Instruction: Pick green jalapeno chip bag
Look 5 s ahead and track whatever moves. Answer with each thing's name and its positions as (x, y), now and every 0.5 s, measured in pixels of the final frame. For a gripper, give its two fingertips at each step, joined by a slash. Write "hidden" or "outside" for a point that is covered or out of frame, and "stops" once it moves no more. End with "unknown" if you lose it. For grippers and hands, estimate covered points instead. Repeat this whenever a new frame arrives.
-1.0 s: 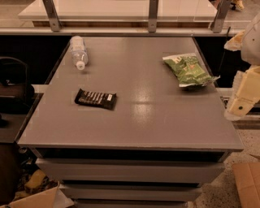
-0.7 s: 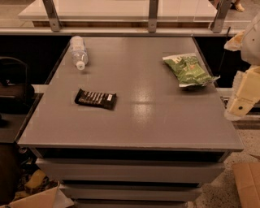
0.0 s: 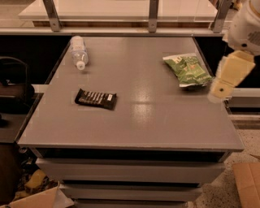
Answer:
green jalapeno chip bag: (189, 71) (189, 71) (189, 71) (189, 71) (189, 71) (189, 71) (189, 72) (187, 72) (184, 69) (188, 63) (194, 53)
robot gripper with yellow fingers: (214, 99)/(224, 39) (194, 84)/(216, 38) (175, 73)/(219, 43) (166, 71)/(214, 49) (160, 71)/(209, 54) (159, 75)/(205, 60) (161, 80)/(202, 65) (171, 80)/(198, 68) (177, 74)/(193, 68) (184, 64)/(195, 60) (190, 53)/(201, 50)

